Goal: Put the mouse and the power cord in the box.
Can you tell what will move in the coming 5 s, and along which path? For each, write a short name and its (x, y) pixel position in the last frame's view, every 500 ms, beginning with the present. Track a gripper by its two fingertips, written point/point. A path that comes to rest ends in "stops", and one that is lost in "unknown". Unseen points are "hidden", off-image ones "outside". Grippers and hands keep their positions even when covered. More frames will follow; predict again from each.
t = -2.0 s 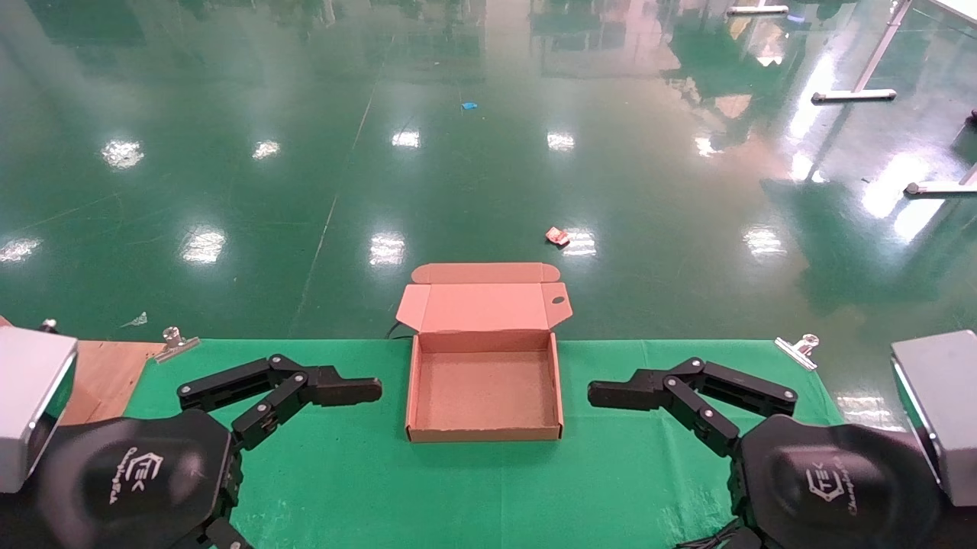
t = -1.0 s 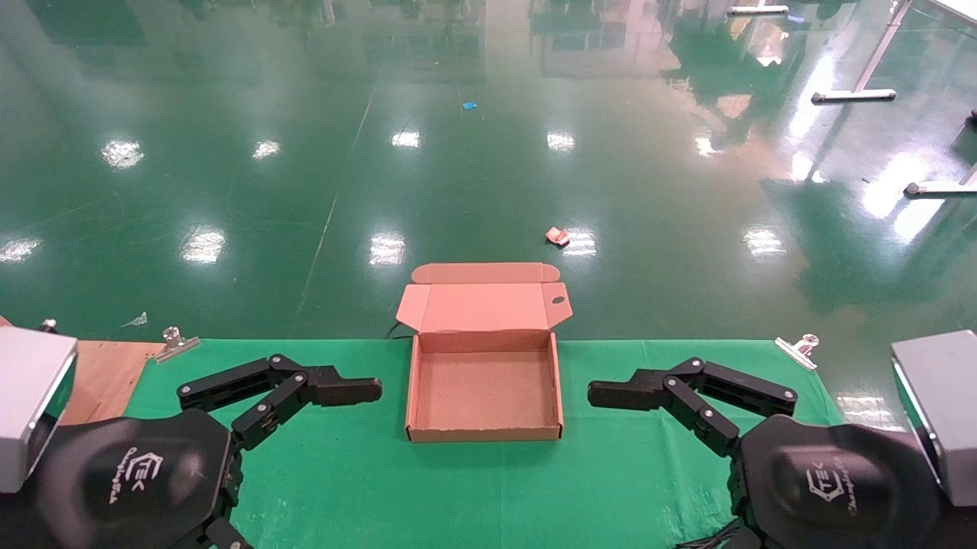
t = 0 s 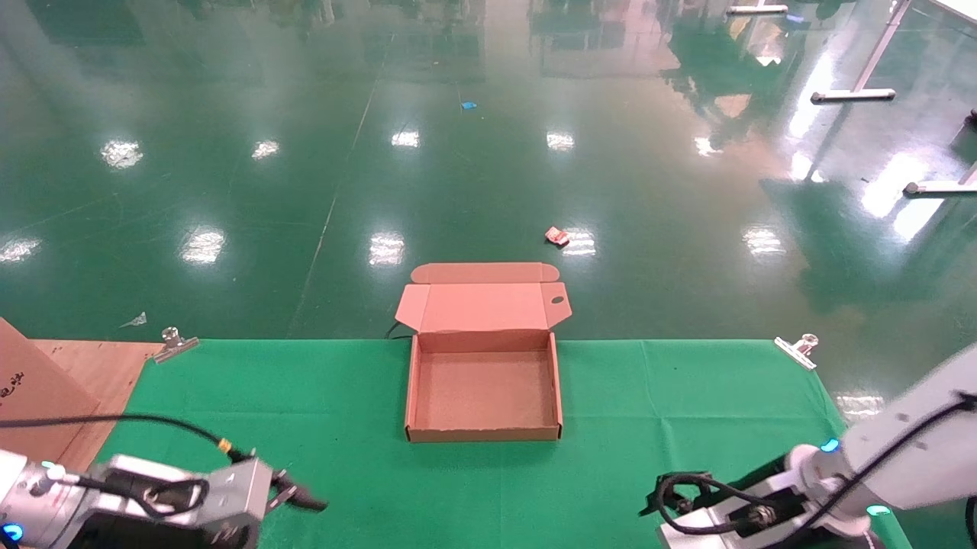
black wired mouse: (837, 541) (837, 541) (837, 541) (837, 541) (837, 541) (834, 541) (780, 522) (696, 443) (617, 354) (575, 369) (627, 447)
black bundled power cord: hidden hidden hidden hidden hidden hidden (263, 488) (310, 405) (382, 295) (434, 298) (495, 291)
robot's left gripper: outside/(315, 511) outside/(242, 533) outside/(233, 546) outside outside outside outside/(240, 538) (299, 386)/(304, 372) (360, 318)/(365, 303) (421, 280)/(422, 267) (478, 294)/(477, 283)
robot's right gripper: outside/(641, 528) outside/(677, 513) outside/(689, 517) outside/(679, 517) outside/(683, 532) outside (672, 516)/(666, 508) (624, 383)/(619, 375) (582, 313)/(578, 304) (585, 325)/(581, 316) (624, 367)/(620, 357)

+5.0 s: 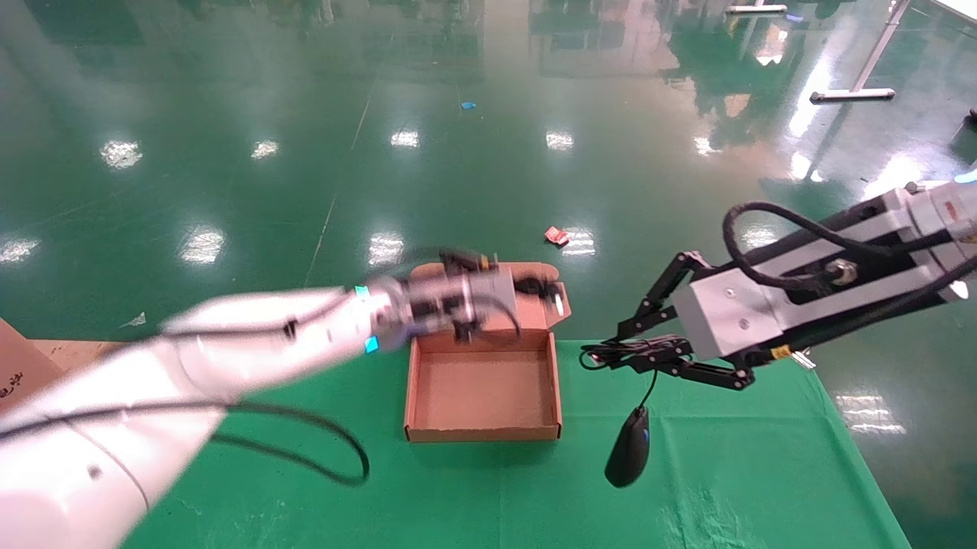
black wired mouse: (627, 447) (666, 433) (624, 432) (601, 439) (508, 393) (470, 381) hidden hidden hidden (490, 401) (490, 401)
black bundled power cord: (495, 291) (495, 343) (492, 364) stops
robot's left gripper: (478, 294)/(477, 283) (486, 337)/(486, 326) (491, 343)/(491, 323) (480, 325)/(474, 285) (395, 339)/(383, 280) (333, 341)/(312, 277) (322, 342)/(299, 279) (322, 342)/(299, 279) (322, 342)/(299, 279) (345, 354)/(322, 288) (374, 380)/(352, 305)
robot's right gripper: (624, 367)/(620, 357) (644, 394)/(640, 384) (628, 399)/(624, 390) (566, 368)/(562, 359) (485, 356)/(482, 348) (449, 348)/(446, 340) (478, 390)/(476, 384) (488, 402)/(485, 393) (490, 409)/(481, 384) (474, 459)/(469, 407) (459, 487)/(470, 415)

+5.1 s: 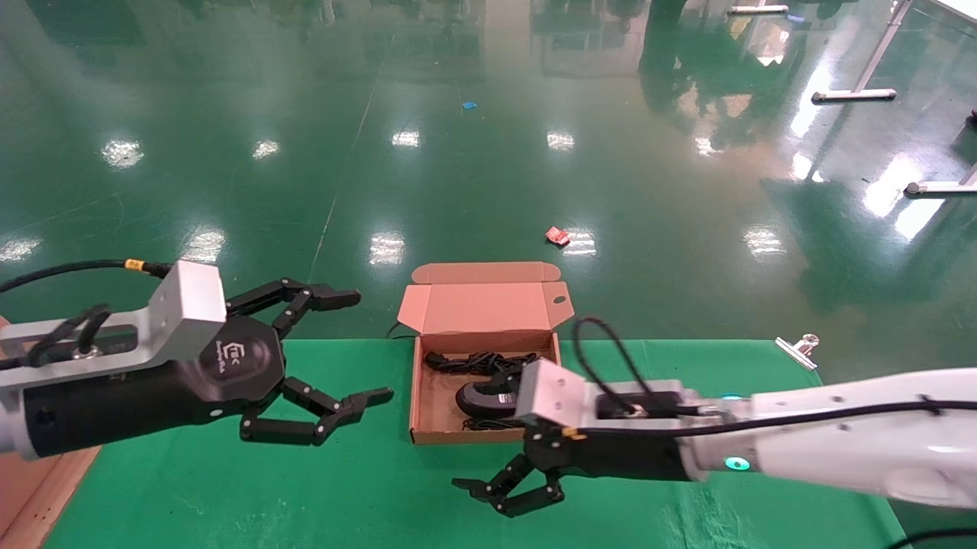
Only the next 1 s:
robot's left gripper: (378, 386)/(356, 309) (387, 433)/(371, 338) (372, 512)/(369, 386)
robot's right gripper: (460, 489)/(473, 414) (494, 494)/(512, 404) outside/(580, 422)

